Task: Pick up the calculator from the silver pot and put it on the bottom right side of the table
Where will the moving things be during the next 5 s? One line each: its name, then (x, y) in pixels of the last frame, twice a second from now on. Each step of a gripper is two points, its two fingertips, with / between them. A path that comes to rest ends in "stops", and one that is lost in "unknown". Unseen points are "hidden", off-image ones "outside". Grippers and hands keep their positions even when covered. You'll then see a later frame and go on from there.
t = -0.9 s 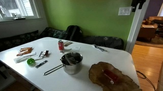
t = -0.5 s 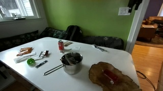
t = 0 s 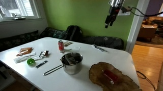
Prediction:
grey calculator: (71, 60) (71, 60) (71, 60) (71, 60) (71, 60) (71, 60) (71, 60) (71, 60) (72, 59) (72, 57) (70, 45)
gripper: (111, 26)/(107, 28) (102, 34)/(98, 37) (100, 36)/(95, 39) (85, 47)/(78, 52) (82, 50)/(74, 55) (77, 51)/(68, 55) (75, 53)/(65, 58) (77, 57)/(68, 62) (75, 58)/(71, 60) (72, 56)/(70, 57) (62, 43)/(60, 45)

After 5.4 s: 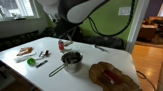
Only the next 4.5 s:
grey calculator: (69, 36) (81, 40) (93, 44) (103, 46) (110, 44) (128, 43) (128, 43) (127, 47) (126, 51) (123, 53)
gripper: (68, 33)/(66, 34) (88, 28)/(87, 29) (100, 42)/(99, 43) (103, 42)/(101, 43) (109, 42)/(108, 43) (125, 41)/(124, 42) (125, 41)/(124, 42) (126, 45)/(125, 47) (123, 48)/(123, 49) (120, 51)/(119, 52)

